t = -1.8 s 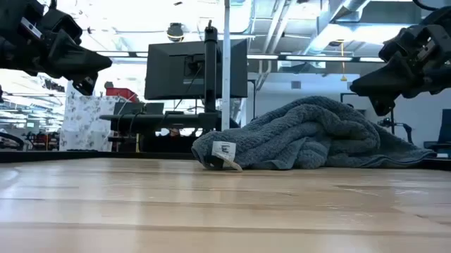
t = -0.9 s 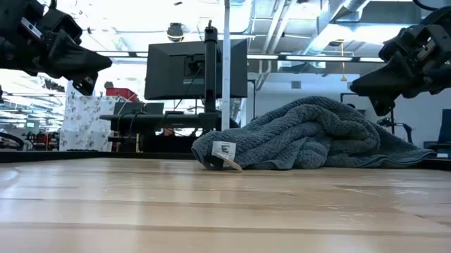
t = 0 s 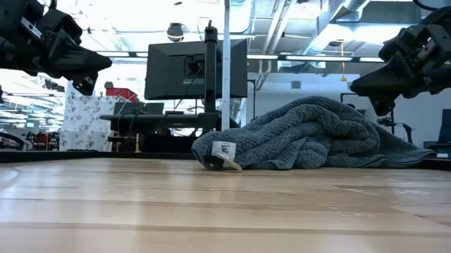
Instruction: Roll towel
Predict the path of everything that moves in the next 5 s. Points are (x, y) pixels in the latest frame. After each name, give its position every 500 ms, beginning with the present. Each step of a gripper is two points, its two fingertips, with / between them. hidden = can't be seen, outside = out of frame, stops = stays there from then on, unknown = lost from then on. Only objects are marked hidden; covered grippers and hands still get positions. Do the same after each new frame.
grey towel: (310, 137) (310, 137) (310, 137) (310, 137) (309, 137) (306, 131) (302, 122) (300, 120) (295, 118) (285, 118) (288, 113)
robot's left gripper: (109, 64)/(109, 64) (124, 12)/(123, 11) (207, 49)/(207, 48) (204, 120)/(207, 112) (216, 148)/(222, 142) (195, 96)/(195, 96) (188, 41)/(188, 41) (192, 39)/(192, 39) (138, 41)/(138, 41) (129, 48)/(129, 48) (121, 68)/(121, 68)
robot's right gripper: (352, 87)/(350, 90) (352, 87)/(350, 90) (352, 87)/(350, 90) (352, 87)/(350, 90) (352, 87)/(350, 90) (352, 87)/(350, 90) (349, 47)/(347, 52) outside (327, 49)/(326, 51) (315, 89)/(308, 90) (333, 101)/(333, 102)

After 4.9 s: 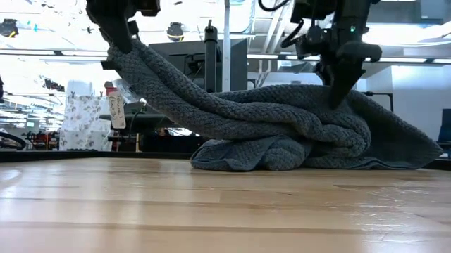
grey towel: (285, 118) (299, 93) (301, 73) (280, 64) (261, 57) (255, 56) (271, 62) (280, 72) (248, 79) (234, 92) (233, 135)
robot's left gripper: (130, 56)/(130, 56) (132, 7)/(132, 7) outside outside outside outside outside outside (11, 12)/(11, 12) outside outside
robot's right gripper: (331, 108)/(326, 108) (350, 1)/(350, 2) outside outside outside outside outside outside outside outside outside

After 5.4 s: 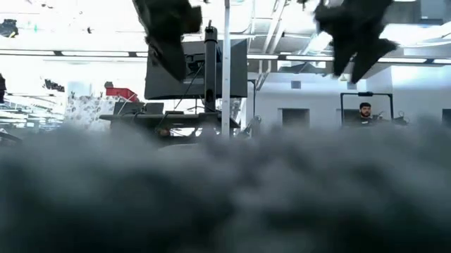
robot's left gripper: (185, 83)/(186, 78) (190, 153)/(193, 152) (123, 178)/(129, 178) (176, 108)/(182, 104) (175, 132)/(178, 130) (172, 158)/(172, 156) (175, 149)/(175, 149) (158, 161)/(158, 161) (179, 83)/(179, 83) (172, 139)/(172, 138) (197, 91)/(200, 83)
robot's right gripper: (335, 78)/(350, 84) (295, 132)/(306, 138) (328, 155)/(337, 154) (312, 108)/(321, 115) (309, 103)/(317, 115) (303, 94)/(313, 111) (303, 94)/(314, 112) (304, 95)/(314, 112) (300, 102)/(303, 111) (296, 101)/(296, 106) (305, 102)/(303, 110)

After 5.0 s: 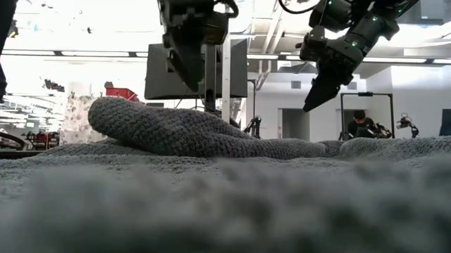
robot's left gripper: (196, 90)/(199, 82) (142, 137)/(145, 127) (147, 138)/(150, 125) (152, 131)/(152, 131) (159, 99)/(159, 99) (150, 95)/(150, 95) (151, 95)/(154, 95) (156, 125)/(158, 121) (135, 163)/(137, 160) (117, 161)/(119, 160) (166, 117)/(168, 113)
robot's right gripper: (305, 103)/(303, 110) (315, 102)/(314, 113) (311, 100)/(311, 110) (308, 102)/(309, 112) (308, 102)/(309, 112) (308, 103)/(309, 113) (306, 107)/(310, 116) (400, 115)/(395, 129) outside outside (440, 69)/(444, 99)

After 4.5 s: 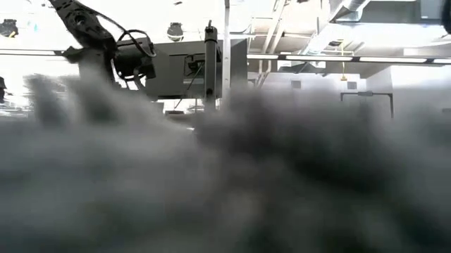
robot's left gripper: (117, 161)/(119, 160) (166, 117)/(168, 113) (190, 96)/(191, 89) (181, 133)/(182, 126) (172, 166)/(174, 160) (176, 159)/(177, 154) (177, 159)/(176, 154) (177, 159)/(176, 154) (171, 138)/(170, 132) (174, 134)/(175, 127) (172, 112)/(173, 107)
robot's right gripper: outside (440, 69)/(444, 99) outside outside (401, 102)/(398, 123) outside outside outside outside outside outside

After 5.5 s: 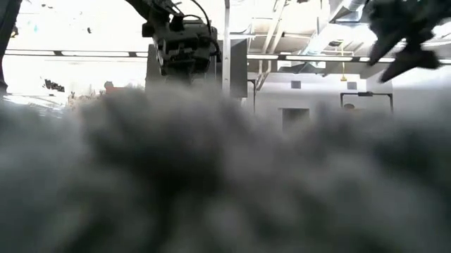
grey towel: (229, 174) (229, 174) (229, 174) (229, 174) (229, 174) (229, 174) (229, 174) (229, 174) (233, 177) (236, 179) (240, 181)
robot's left gripper: (189, 104)/(190, 99) (193, 106)/(193, 101) (194, 106)/(196, 101) (196, 106)/(197, 102) (198, 105)/(199, 101) (198, 105)/(199, 101) (197, 106)/(197, 102) (196, 106)/(197, 102) (196, 106)/(197, 102) (196, 106)/(197, 102) (188, 128)/(188, 124)
robot's right gripper: (366, 68)/(378, 82) (331, 130)/(340, 132) (329, 157)/(335, 163) (312, 119)/(312, 119) (314, 118)/(315, 122) (299, 109)/(303, 120) (299, 154)/(298, 157) (296, 117)/(296, 117) (322, 112)/(322, 112) (335, 119)/(336, 120) (317, 97)/(326, 106)

